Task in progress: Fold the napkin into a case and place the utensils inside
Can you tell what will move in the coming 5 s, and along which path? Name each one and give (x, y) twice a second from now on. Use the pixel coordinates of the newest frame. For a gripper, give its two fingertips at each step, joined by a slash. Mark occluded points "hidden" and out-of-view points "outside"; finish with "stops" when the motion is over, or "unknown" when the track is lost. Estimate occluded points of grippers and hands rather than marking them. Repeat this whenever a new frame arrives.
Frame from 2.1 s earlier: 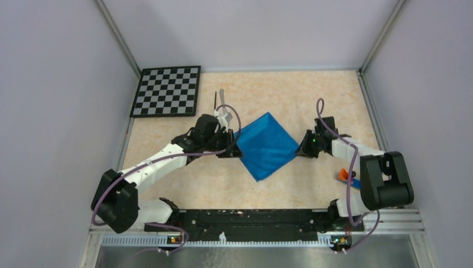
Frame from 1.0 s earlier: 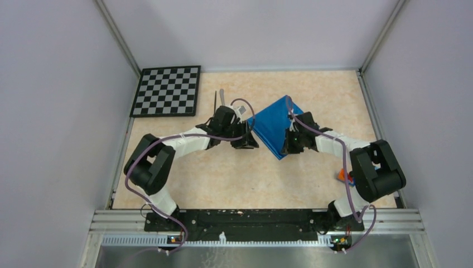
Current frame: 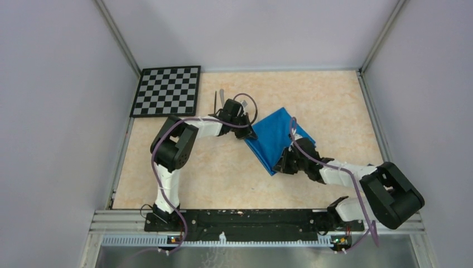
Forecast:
robot's left gripper: (257, 137)/(257, 137) (250, 140)/(254, 140) (269, 158)/(271, 158) (270, 165)/(270, 165) (267, 177)/(267, 177) (266, 177)/(266, 177) (266, 177)/(266, 177) (266, 177)/(266, 177) (266, 177)/(266, 177) (265, 177)/(266, 177) (262, 177)/(263, 177)
robot's right gripper: (273, 168)/(273, 168) (280, 144)/(288, 146) (309, 141)/(315, 146) (308, 145)/(311, 148) (309, 146)/(310, 147) (309, 147)/(311, 148) (308, 148)/(310, 150) (307, 146)/(309, 148) (306, 146)/(308, 147) (289, 142)/(289, 142) (258, 138)/(258, 138)

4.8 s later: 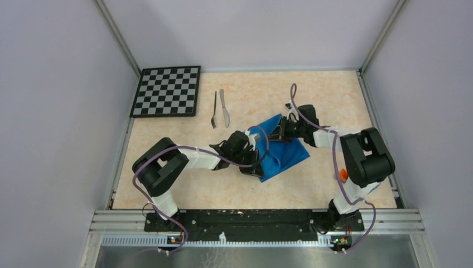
robot's left gripper: (264, 176)/(265, 176) (246, 166)/(252, 166) (217, 162)/(226, 160) (217, 164)/(226, 162) (219, 164)/(229, 161) (247, 134)/(247, 134) (242, 136)/(242, 136) (241, 138)/(241, 138) stops
robot's right gripper: (266, 139)/(266, 139) (250, 135)/(250, 135) (241, 138)/(242, 138) (239, 137)/(239, 137) (235, 134)/(240, 136) (264, 117)/(265, 118) (263, 123)/(264, 124) (264, 120)/(265, 121) (270, 117)/(272, 119) (274, 115)/(277, 117) (258, 159)/(258, 159)

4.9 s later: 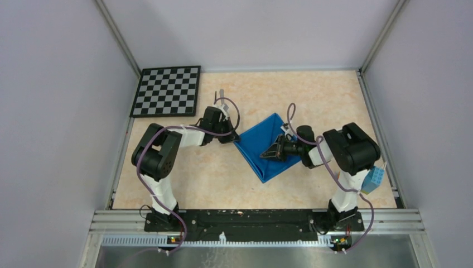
robot's left gripper: (240, 140)/(240, 140) (241, 141)/(241, 141) (242, 142)/(242, 142) (242, 142)/(242, 142) (242, 142)/(242, 142) (242, 142)/(242, 142) (242, 142)/(242, 142) (242, 142)/(242, 142) (225, 148)/(236, 142) (234, 164)/(240, 154) (237, 157)/(240, 150)
robot's right gripper: (259, 156)/(259, 156) (257, 170)/(257, 170) (261, 182)/(261, 182) (261, 187)/(263, 187) (249, 177)/(258, 168) (253, 181)/(258, 176) (253, 182)/(258, 176) (255, 175)/(255, 174) stops

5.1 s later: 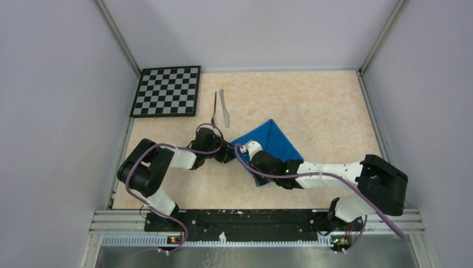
blue napkin: (267, 153) (225, 157) (201, 167) (199, 174) (210, 170) (221, 166) (230, 166) (230, 168) (233, 165) (239, 163) (241, 164)
robot's left gripper: (237, 154)/(240, 149) (222, 152)/(222, 152) (179, 131)/(179, 131) (221, 145)/(221, 145) (241, 138)/(253, 135) (228, 152)/(243, 151) (230, 154)/(243, 152) (248, 142)/(252, 141) (256, 140)/(256, 140) (261, 139)/(268, 138) (226, 137)/(229, 136)
robot's right gripper: (254, 174)/(254, 174) (241, 178)/(241, 178) (185, 177)/(185, 177) (238, 175)/(238, 175) (259, 180)/(266, 179) (254, 171)/(264, 168) (263, 175)/(264, 175) (258, 177)/(265, 176) (264, 179)/(264, 179) (269, 179)/(272, 178) (254, 145)/(256, 145)

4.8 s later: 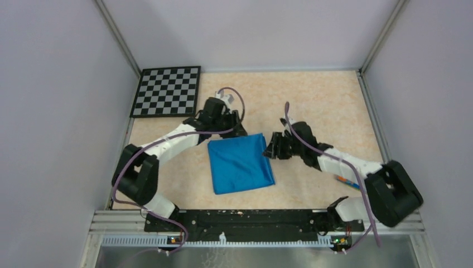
robot's left gripper: (240, 135)/(246, 134) (220, 141)/(222, 140) (218, 144)/(222, 142) (219, 146)/(222, 145) (220, 145)/(223, 144) (221, 145)/(224, 144) (217, 143)/(228, 139) (171, 143)/(184, 129) (164, 147)/(177, 133) (162, 147)/(176, 133) (171, 146)/(185, 134)
robot's right gripper: (263, 154)/(269, 154) (257, 142)/(258, 143) (259, 140)/(262, 141) (265, 172)/(268, 173) (266, 171)/(269, 171) (273, 180)/(275, 180) (273, 157)/(284, 155) (222, 185)/(236, 178) (223, 194)/(234, 188) (229, 190)/(234, 188) (232, 185)/(232, 185)

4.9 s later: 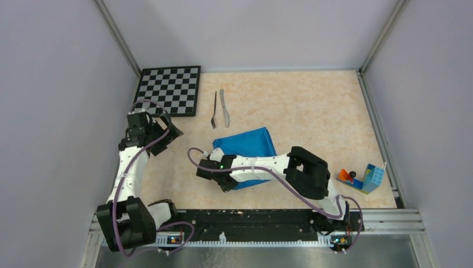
robot's left gripper: (167, 146)/(181, 133) (199, 164)/(207, 153) (214, 161)/(219, 151) (213, 152)/(214, 151) (209, 147)/(209, 147) (204, 153)/(211, 148) (204, 153)/(217, 146) (206, 153)/(219, 146) (204, 153)/(216, 146) stops
robot's right gripper: (232, 185)/(232, 185) (235, 179)/(235, 179) (237, 178)/(238, 178) (237, 181)/(238, 181) (233, 189)/(233, 188) (238, 176)/(249, 172) (269, 166)/(275, 166) (237, 184)/(250, 172) (244, 199)/(252, 190) (243, 198)/(251, 190) (249, 190)/(249, 189)

